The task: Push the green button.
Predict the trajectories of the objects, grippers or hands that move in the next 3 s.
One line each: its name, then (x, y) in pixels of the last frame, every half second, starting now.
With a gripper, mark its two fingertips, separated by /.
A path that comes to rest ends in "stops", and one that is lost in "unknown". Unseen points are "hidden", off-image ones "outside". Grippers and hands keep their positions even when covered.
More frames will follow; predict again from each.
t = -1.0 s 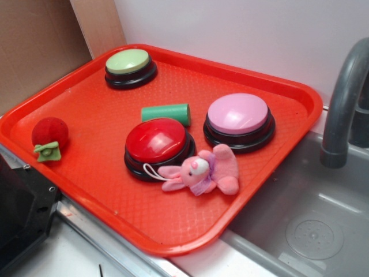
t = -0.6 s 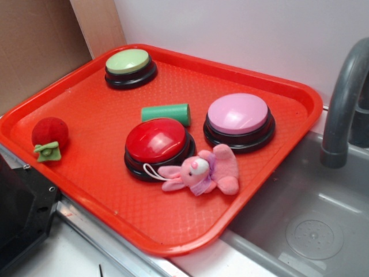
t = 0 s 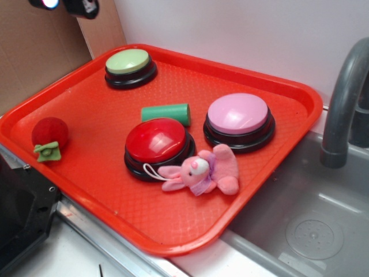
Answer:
robot's right gripper: (56, 10)/(89, 17) (105, 42)/(130, 52) (114, 57)/(137, 68) (114, 61)/(137, 73) (111, 60)/(133, 71) (104, 53)/(128, 64) (98, 42)/(123, 52)

